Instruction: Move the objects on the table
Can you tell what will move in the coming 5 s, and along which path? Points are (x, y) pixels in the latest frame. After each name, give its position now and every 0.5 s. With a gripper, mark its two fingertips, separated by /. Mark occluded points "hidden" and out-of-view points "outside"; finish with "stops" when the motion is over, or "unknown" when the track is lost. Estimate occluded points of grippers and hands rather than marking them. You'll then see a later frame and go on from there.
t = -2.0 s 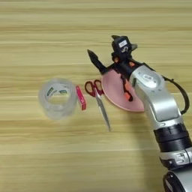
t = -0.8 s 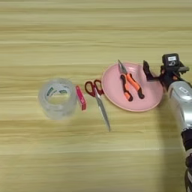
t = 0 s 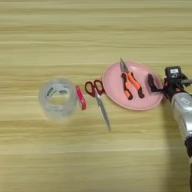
pink plate: (133, 86) (140, 85) (161, 89) (179, 90) stops
orange and black pliers: (131, 81) (139, 80) (160, 84) (179, 86) (179, 86) (179, 86) (179, 86) (179, 86) (179, 86) (179, 86) (178, 84)
black robot gripper: (149, 73)/(176, 71) (154, 78)/(181, 76) (179, 80)/(190, 78) outside outside (162, 77)/(188, 75) (163, 80)/(188, 78) (164, 84)/(188, 82) (164, 85)/(187, 83) (165, 85)/(185, 83) (166, 84)/(185, 82)

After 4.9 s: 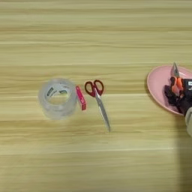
orange and black pliers: (178, 86) (179, 79) (161, 66) (142, 72) (127, 79) (125, 87) (125, 91) stops
black robot gripper: (166, 85)/(184, 83) (167, 78)/(186, 76) (149, 67)/(168, 64) (130, 74)/(149, 70) (115, 81)/(134, 76) (113, 89)/(132, 83) (109, 96)/(130, 88) (103, 101)/(127, 91) (96, 104)/(120, 92) (87, 105)/(110, 91) (79, 106)/(101, 91)

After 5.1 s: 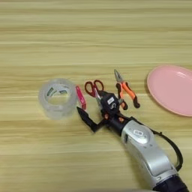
small pink staple box: (81, 98) (81, 97) (82, 97) (83, 96) (85, 94) (86, 91) (104, 76) (146, 71) (169, 80) (172, 84) (172, 84)
black robot gripper: (77, 107)/(99, 91) (77, 103)/(98, 89) (79, 101)/(96, 89) (81, 99)/(92, 91) (83, 97)/(91, 93) (85, 95)/(91, 91) (102, 79)/(108, 76) (144, 73)/(151, 72) (167, 82)/(174, 81) (167, 84)/(180, 83) (160, 76)/(180, 74)

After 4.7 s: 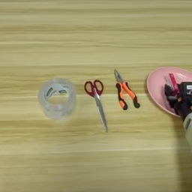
clear tape roll: (58, 99) (58, 99) (58, 99) (58, 99) (58, 99) (58, 99) (58, 99) (58, 99) (59, 99) (60, 98) (62, 98)
black robot gripper: (166, 84)/(181, 83) (157, 71)/(179, 68) (148, 59)/(177, 53) (121, 56)/(146, 44) (93, 54)/(115, 36) (79, 65)/(96, 45) (67, 80)/(81, 58) (55, 95)/(65, 71) (55, 95)/(63, 76) (58, 92)/(64, 79) (61, 88)/(65, 82)

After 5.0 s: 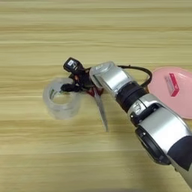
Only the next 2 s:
clear tape roll: (62, 98) (62, 89) (62, 80) (71, 53) (104, 45)
black robot gripper: (61, 88)/(65, 82) (62, 79)/(66, 73) (62, 70)/(67, 64) (72, 43)/(76, 37) (107, 36)/(112, 32)

